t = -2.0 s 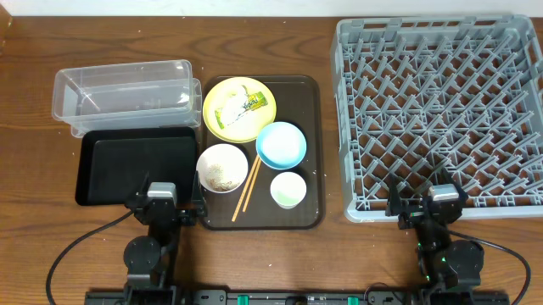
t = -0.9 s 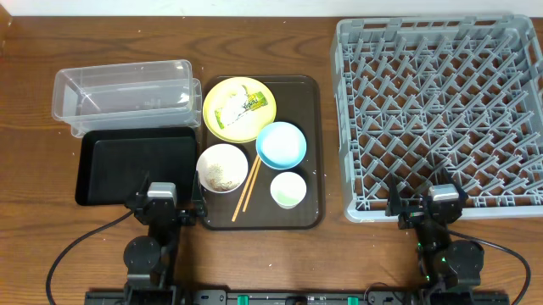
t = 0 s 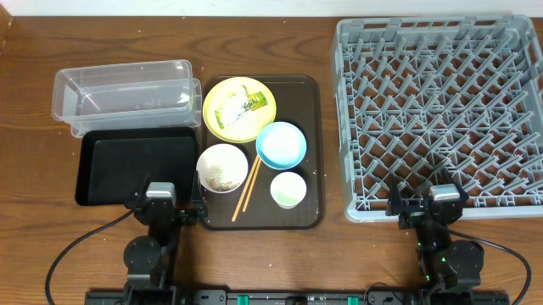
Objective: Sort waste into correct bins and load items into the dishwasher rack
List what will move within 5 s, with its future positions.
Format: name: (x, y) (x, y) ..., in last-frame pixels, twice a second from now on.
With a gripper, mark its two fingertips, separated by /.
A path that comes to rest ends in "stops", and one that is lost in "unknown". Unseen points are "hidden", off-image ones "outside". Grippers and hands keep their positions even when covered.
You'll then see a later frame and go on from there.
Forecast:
pale pink bowl: (222, 168) (222, 168) (222, 168) (222, 168) (222, 168) (222, 168) (222, 168) (222, 168) (221, 165) (214, 162) (193, 161)
robot's left gripper: (151, 173)/(196, 174) (156, 178)/(199, 176) (160, 158)/(204, 155) (178, 152)/(218, 149) (215, 160)/(254, 164) (237, 164)/(259, 167) (244, 170)/(252, 172) (242, 167)/(252, 168) (245, 163)/(249, 164) (245, 164)/(246, 164) (222, 154)/(223, 154)
robot's right gripper: (392, 175)/(440, 170) (403, 169)/(452, 169) (404, 145)/(453, 146) (398, 135)/(445, 135) stops

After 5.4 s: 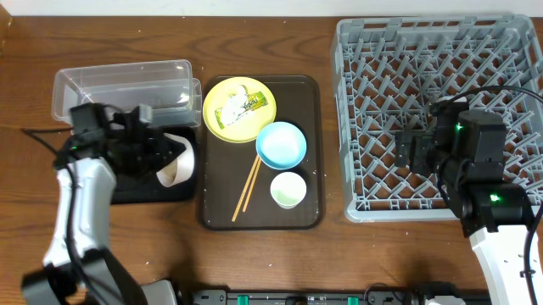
pale pink bowl: (176, 160) (165, 153) (148, 147) (148, 147) (152, 155) (174, 153) (195, 150) (211, 166) (222, 175) stops
rice: (170, 174) (162, 176) (149, 174) stops
robot's left gripper: (182, 147)/(183, 146) (155, 139)/(155, 138) (136, 137)/(136, 137) (136, 137)/(136, 136) (137, 140)/(137, 140) (137, 136)/(137, 136) (204, 142)/(204, 142) (243, 176)/(244, 176) (227, 166)/(251, 171) (245, 161)/(269, 167) (262, 183)/(283, 190)

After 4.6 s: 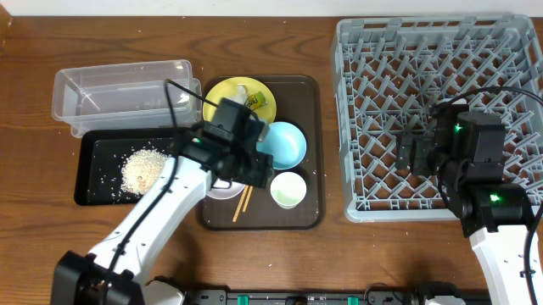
white cup: (288, 190) (288, 190) (276, 140) (282, 117) (299, 114) (297, 114) (296, 112) (314, 97) (358, 63) (412, 34) (423, 77)
robot's left gripper: (250, 168)/(274, 175) (268, 187)/(277, 190) (271, 164)/(272, 165) (269, 105)/(269, 104) (290, 121)/(290, 121) (290, 122)/(290, 121) (286, 124)/(289, 119) (237, 130)/(246, 125) (188, 138)/(204, 133) (180, 141)/(197, 137) (180, 142)/(197, 137)
robot's right gripper: (398, 138)/(445, 137) (397, 139)/(445, 139) (403, 126)/(452, 126) (337, 131)/(362, 118) (301, 131)/(311, 107) (300, 128)/(305, 113) (301, 127)/(306, 113) (316, 109)/(328, 102) (363, 71)/(385, 70) (417, 38)/(443, 39) (416, 77)/(441, 78)

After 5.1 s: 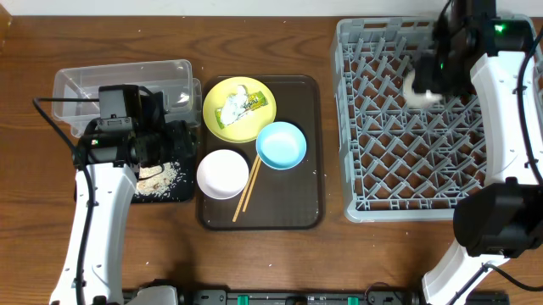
white cup: (423, 89) (429, 130) (431, 136) (447, 127) (444, 136) (436, 142) stops
light blue bowl: (281, 146) (281, 146) (281, 146) (281, 146) (281, 146) (281, 146) (281, 146) (293, 129) (323, 86) (353, 44) (373, 24)
wooden chopstick: (258, 168) (258, 168) (258, 168) (258, 168) (258, 168) (258, 168) (258, 168) (261, 169) (269, 171) (277, 172) (282, 174)
robot's left gripper: (180, 143)/(197, 138) (180, 144)/(197, 139) (180, 144)/(197, 139) (180, 144)/(197, 139) (180, 144)/(197, 139) (173, 150)/(200, 143) (149, 164)/(181, 150) stops
robot's right gripper: (417, 94)/(442, 95) (421, 132)/(446, 134) (421, 132)/(445, 135) (447, 120)/(473, 126) (435, 138)/(459, 144) (419, 128)/(461, 138) (332, 86)/(367, 80) (292, 127)/(310, 121) (305, 128)/(305, 128) (364, 17)/(364, 17) (414, 23)/(414, 23)

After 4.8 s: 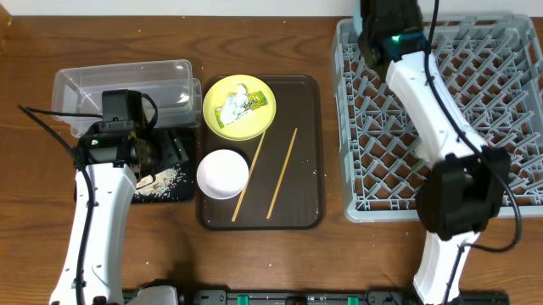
pale pink bowl: (223, 174) (223, 174) (223, 174) (223, 174) (223, 174) (223, 174) hidden hidden hidden (440, 41) (426, 43)
light blue bowl: (372, 19) (374, 33) (375, 46) (360, 60) (360, 65) stops
wooden chopstick: (249, 176) (249, 176) (249, 176) (249, 176) (249, 176) (249, 176) (259, 178) (271, 179) (278, 180) stops
robot's left gripper: (146, 165)/(179, 150) (146, 165)/(179, 150) (146, 165)/(179, 150) (146, 165)/(179, 150) (112, 188)/(142, 164) (100, 196)/(127, 169) stops
robot's right gripper: (408, 11)/(408, 11) (411, 31)/(411, 31) (395, 54)/(395, 54) (359, 72)/(385, 68) (274, 115)/(297, 107) (242, 169)/(256, 161) (257, 155)/(257, 155) (384, 30)/(384, 30) (472, 18)/(472, 18) (459, 35)/(459, 35) (440, 49)/(443, 48)

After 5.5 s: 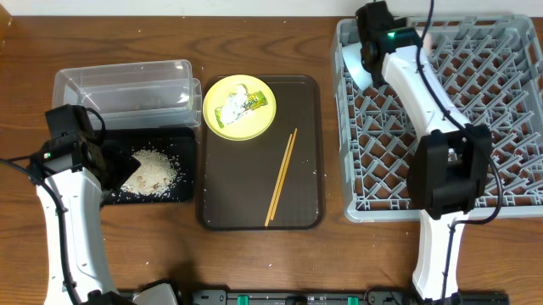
pale pink bowl: (408, 46) hidden hidden (403, 58) stops
wooden chopstick: (283, 174) (283, 174) (283, 174) (283, 174) (283, 174) (296, 176) (313, 162) (331, 136) hidden hidden hidden
robot's right gripper: (404, 70)/(413, 68) (388, 69)/(404, 67) (343, 78)/(380, 73) (284, 150)/(316, 143) (275, 180)/(297, 177) (285, 187)/(305, 185) (300, 184)/(300, 184) (316, 146)/(316, 146) (362, 136)/(363, 136) (342, 127)/(363, 126) (279, 157)/(303, 151)

